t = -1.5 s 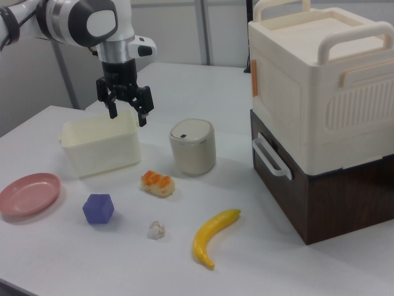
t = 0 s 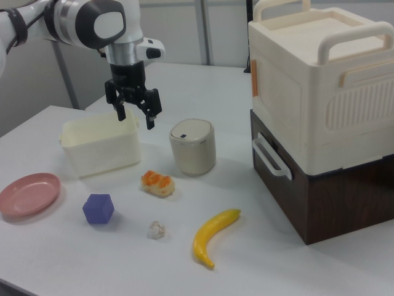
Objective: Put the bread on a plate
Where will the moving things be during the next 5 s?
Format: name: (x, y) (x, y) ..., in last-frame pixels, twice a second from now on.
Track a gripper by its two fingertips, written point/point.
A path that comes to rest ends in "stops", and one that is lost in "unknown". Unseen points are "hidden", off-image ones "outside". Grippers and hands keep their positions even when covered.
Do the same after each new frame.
bread roll with orange topping: (158, 184) (158, 184) (158, 184) (158, 184) (158, 184) (158, 184) (157, 184) (157, 183) (156, 183) (120, 174) (73, 163)
gripper: (151, 127)/(125, 120) (151, 127)/(125, 120) (151, 127)/(125, 120) (158, 125)/(132, 118) (159, 133)/(134, 126) (174, 151)/(144, 152) (168, 158)/(143, 170) (173, 174)/(151, 188) (166, 179)/(153, 188) (149, 163)/(135, 171) (88, 154)/(73, 162)

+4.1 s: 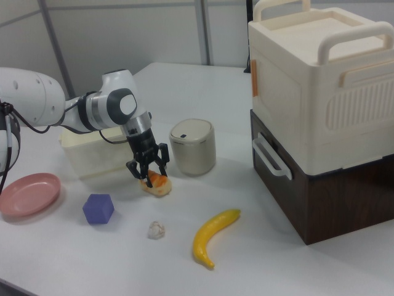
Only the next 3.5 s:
bread roll with orange topping: (156, 183) (109, 172) (64, 161) (54, 173) (45, 185) (35, 197) stops
gripper: (165, 178)/(152, 186) (136, 160)/(122, 168) (74, 155)/(58, 162) (32, 164)/(13, 172) (42, 161)/(13, 173) (65, 141)/(36, 152) (127, 133)/(103, 136) (150, 133)/(131, 128)

